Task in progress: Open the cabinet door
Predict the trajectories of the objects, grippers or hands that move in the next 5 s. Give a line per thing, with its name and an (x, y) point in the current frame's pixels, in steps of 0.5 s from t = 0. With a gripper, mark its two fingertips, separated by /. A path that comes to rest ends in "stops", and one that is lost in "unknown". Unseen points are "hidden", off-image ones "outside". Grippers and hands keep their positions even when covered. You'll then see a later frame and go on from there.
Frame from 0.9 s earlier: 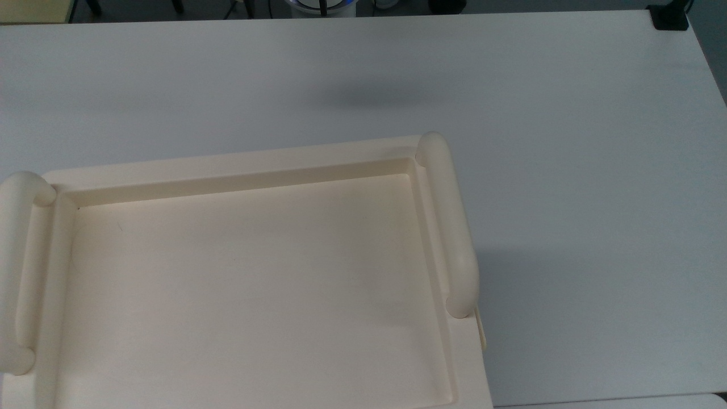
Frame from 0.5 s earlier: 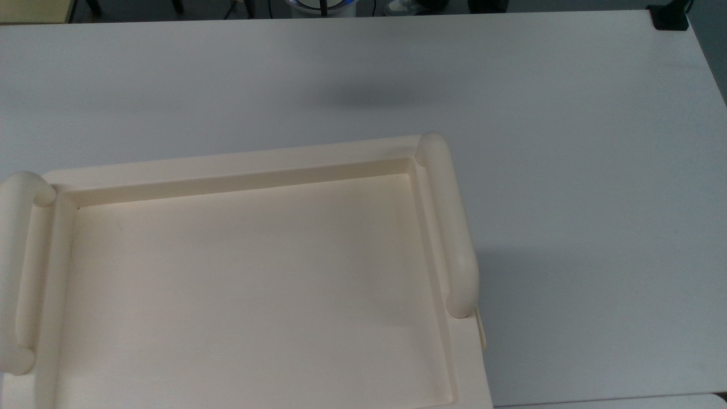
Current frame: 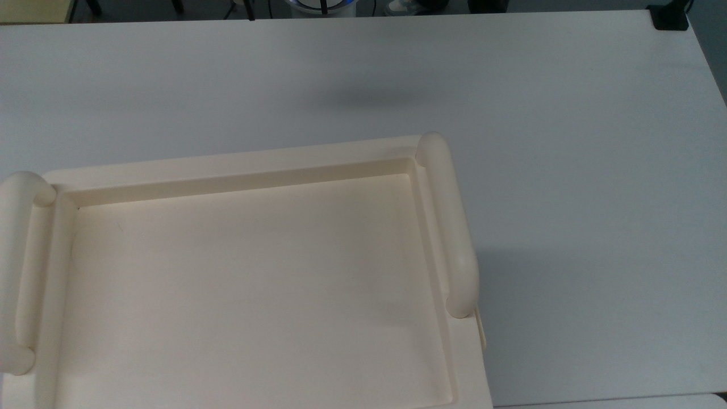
cream cabinet door: hidden hidden hidden hidden hidden hidden hidden hidden (257, 184) (244, 163) (209, 145)
gripper: (258, 15)/(323, 8) (249, 28)/(317, 17) (295, 75)/(336, 66) (319, 122)/(361, 113) (344, 167)/(386, 158) (358, 183)/(394, 176) (364, 182)/(376, 180) (361, 169)/(373, 167) (354, 149)/(366, 147) (325, 113)/(339, 109) (242, 88)/(283, 80)

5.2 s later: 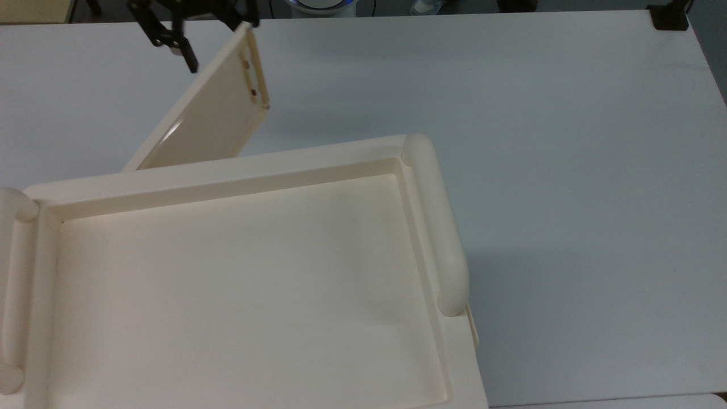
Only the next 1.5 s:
cream cabinet door: (195, 137) (154, 128) (133, 127) (129, 127)
gripper: (199, 68)/(246, 59) (106, 16)/(173, 10) outside outside

